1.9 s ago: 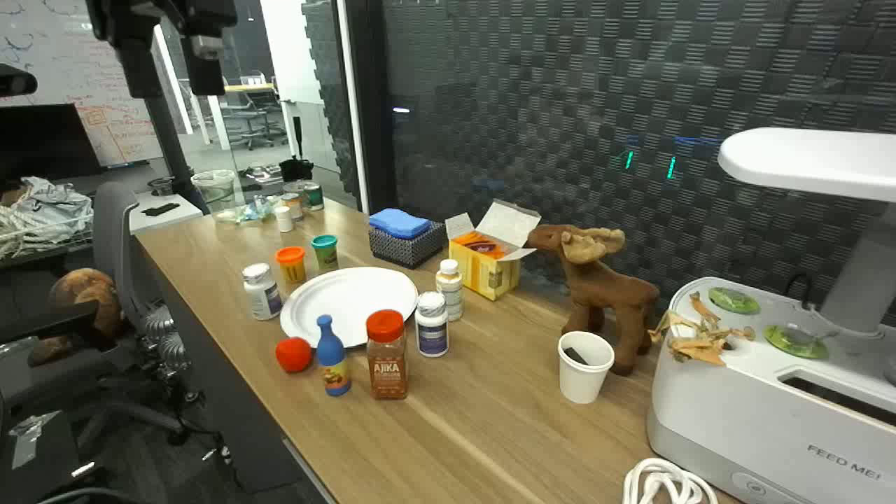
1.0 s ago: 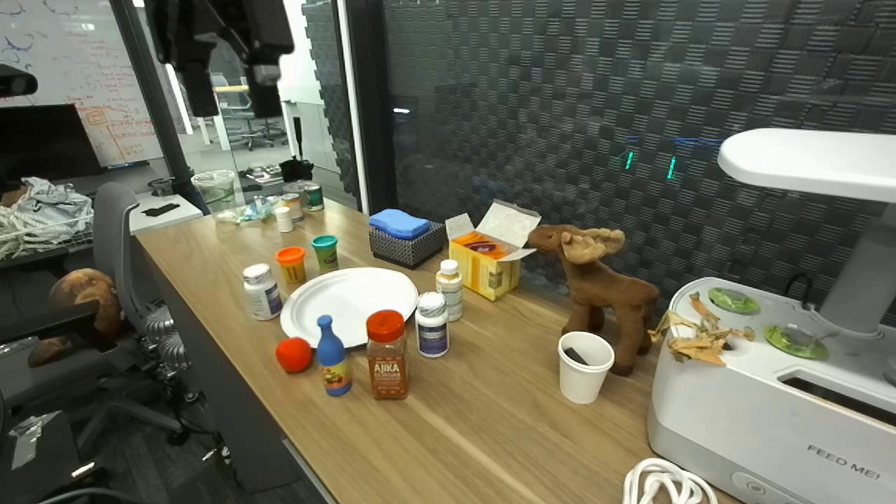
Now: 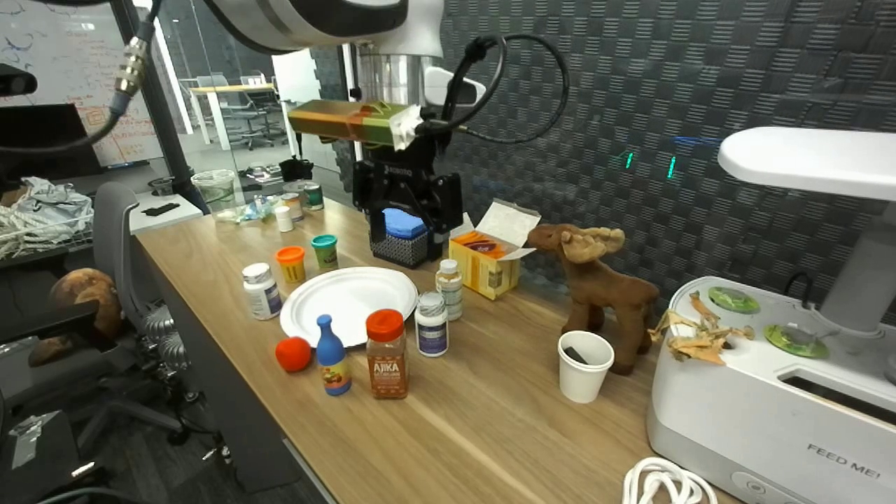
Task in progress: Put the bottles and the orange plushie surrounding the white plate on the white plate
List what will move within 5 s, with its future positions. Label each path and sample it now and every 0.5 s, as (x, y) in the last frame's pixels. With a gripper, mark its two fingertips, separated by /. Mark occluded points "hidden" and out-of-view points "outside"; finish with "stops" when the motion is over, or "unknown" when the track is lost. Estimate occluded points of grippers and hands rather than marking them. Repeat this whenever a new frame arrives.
beige bottle with white cap: (449, 290) (449, 290) (449, 290) (451, 291) (458, 289) (417, 251) (386, 257) (368, 271) (375, 274) stops
gripper: (434, 260)/(382, 244) (465, 272)/(416, 255) (476, 274)/(431, 255) (462, 273)/(442, 265) (470, 271)/(455, 266) (429, 223)/(415, 221) (381, 234)/(368, 231) (377, 250)/(366, 245) (384, 251)/(367, 244) (409, 220)/(371, 207) (439, 244)/(395, 231)

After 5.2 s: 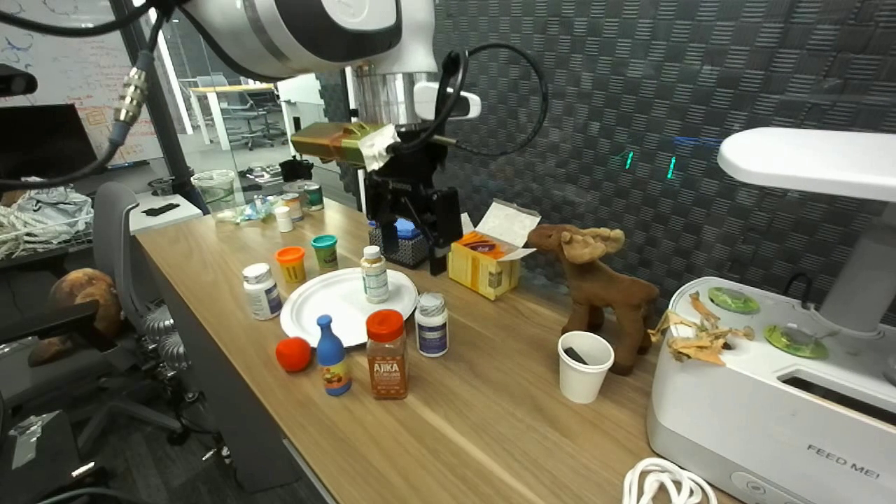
white bottle with blue label: (431, 325) (431, 325) (436, 327) (409, 309) (376, 288) (365, 283) (375, 288) (378, 289) (374, 295) stops
gripper: (438, 272)/(394, 255) (447, 310)/(404, 289) (463, 322)/(428, 303) (458, 315)/(438, 304) (411, 266)/(394, 259) (373, 271)/(358, 265) (397, 272)/(382, 264) (391, 275)/(376, 266) (387, 283)/(372, 274) (394, 273)/(368, 258) (377, 211)/(344, 201)

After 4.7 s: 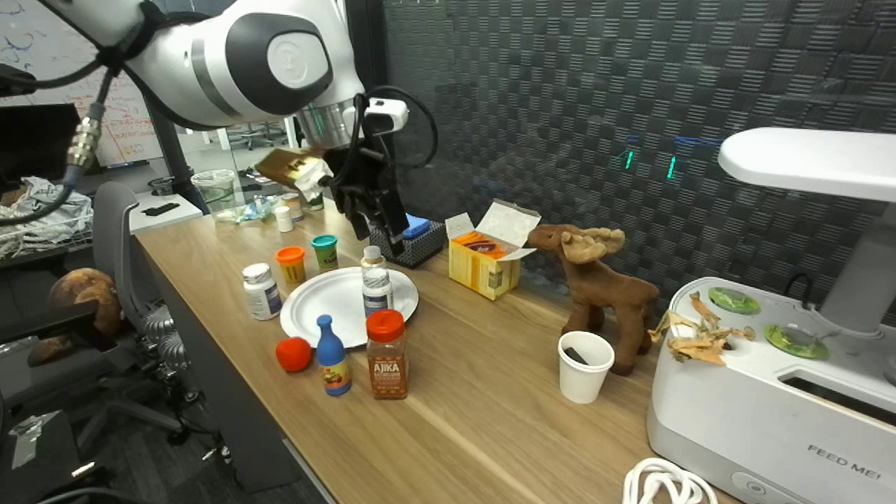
wide white pill bottle: (262, 291) (262, 291) (262, 291) (262, 291) (262, 291) (262, 291) (265, 288) (292, 277) (318, 265) (338, 270) (350, 272)
gripper: (397, 255)/(366, 240) (350, 197)/(319, 187) (283, 229)/(260, 215) (265, 271)/(241, 253) (262, 282)/(235, 263) (261, 285)/(243, 273) (262, 281)/(248, 272) (297, 248)/(282, 239) (319, 256)/(305, 247) (339, 268)/(324, 261) (349, 263)/(334, 256)

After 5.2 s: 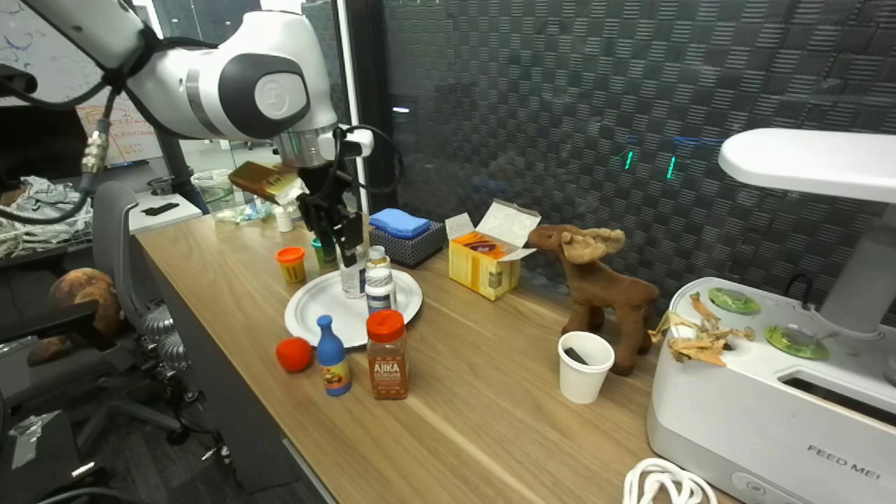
green tub with teal lid: (326, 251) (326, 251) (326, 251) (326, 251) (326, 251) (327, 249) (330, 243) (337, 215) (327, 196) (303, 209) (307, 256)
gripper: (350, 264)/(331, 255) (348, 231)/(316, 220) (333, 241)/(301, 231) (340, 247)/(307, 237) (342, 246)/(309, 237) (339, 253)/(313, 246) (341, 245)/(323, 240) (350, 212)/(332, 209) (338, 191)/(321, 190) (313, 206)/(298, 203) (316, 258)/(301, 250)

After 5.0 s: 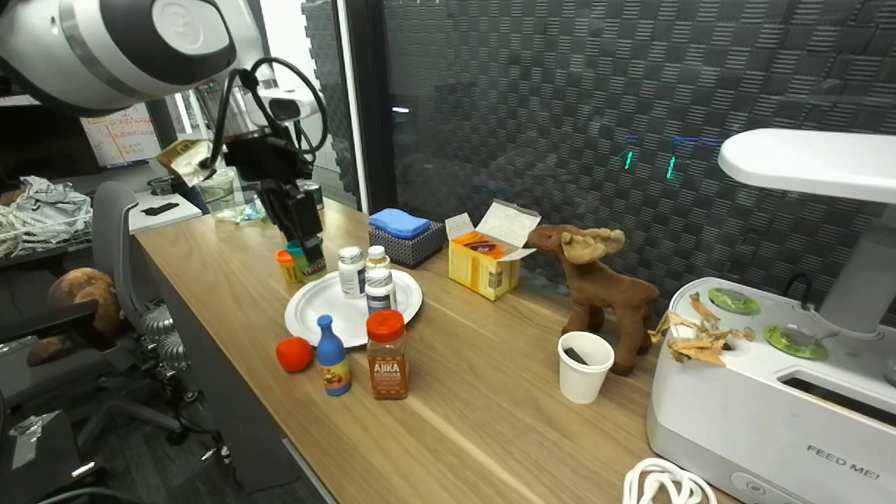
green tub with teal lid: (307, 256) (318, 280) (324, 288) stops
yellow tub with orange lid: (291, 265) (291, 265) (291, 265) (291, 265) (291, 265) (291, 265) (291, 265) (291, 265) (290, 265) (292, 264) (303, 250)
gripper: (316, 258)/(301, 250) (327, 281)/(313, 269) (328, 300)/(314, 286) (336, 294)/(323, 281) (332, 296)/(315, 281) (340, 250)/(313, 235) (302, 232)/(275, 219) (286, 259)/(257, 245) (293, 262)/(261, 247) (294, 261)/(275, 252) (306, 253)/(288, 246)

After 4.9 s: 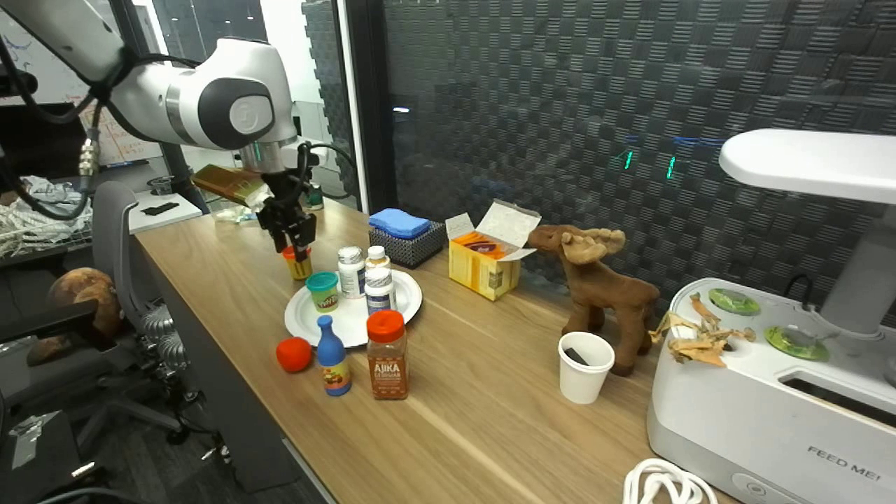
yellow tub with orange lid: (298, 262) (318, 216) (333, 199) (336, 228) (347, 253) (354, 277) (356, 287) (356, 295) stops
gripper: (301, 259)/(284, 251) (321, 214)/(303, 208) (336, 194)/(319, 189) (336, 221)/(321, 214) (341, 253)/(328, 242) (355, 278)/(342, 264) (353, 284)/(341, 269) (354, 287)/(339, 267) (357, 286)/(335, 258) (378, 251)/(354, 228) (372, 266)/(364, 238)

